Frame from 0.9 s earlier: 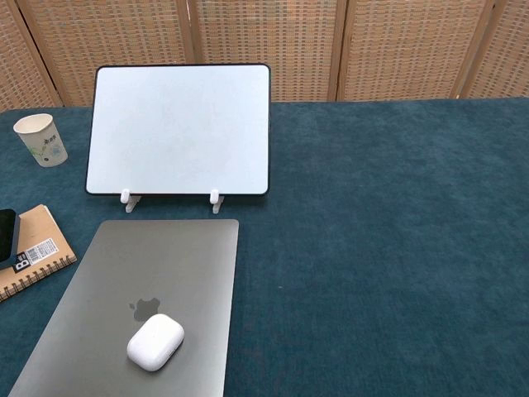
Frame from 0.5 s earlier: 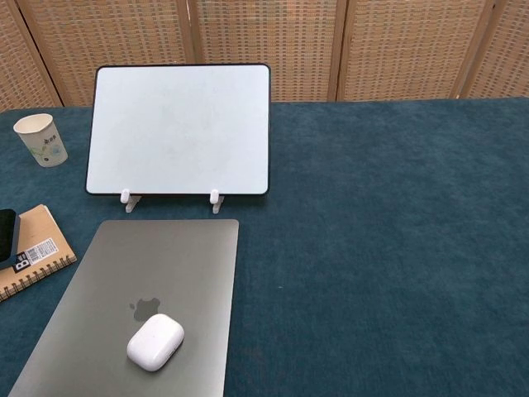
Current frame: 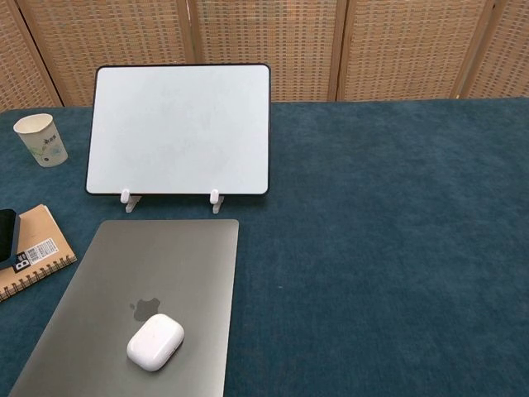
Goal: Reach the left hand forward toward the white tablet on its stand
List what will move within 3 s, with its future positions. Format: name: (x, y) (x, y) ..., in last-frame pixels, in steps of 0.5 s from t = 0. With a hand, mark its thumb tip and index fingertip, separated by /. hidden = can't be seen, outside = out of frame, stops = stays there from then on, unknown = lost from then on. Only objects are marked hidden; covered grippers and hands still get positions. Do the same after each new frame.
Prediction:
black and blue eraser: (1, 240) (1, 240) (6, 240) (8, 205) (55, 98) (115, 118) (126, 128)
five-fingered robot hand: outside (0, 232)/(11, 188) (0, 256)/(26, 225) (0, 230)/(17, 188) (53, 124)/(65, 82) (115, 141)/(125, 103) (128, 152)/(150, 71)

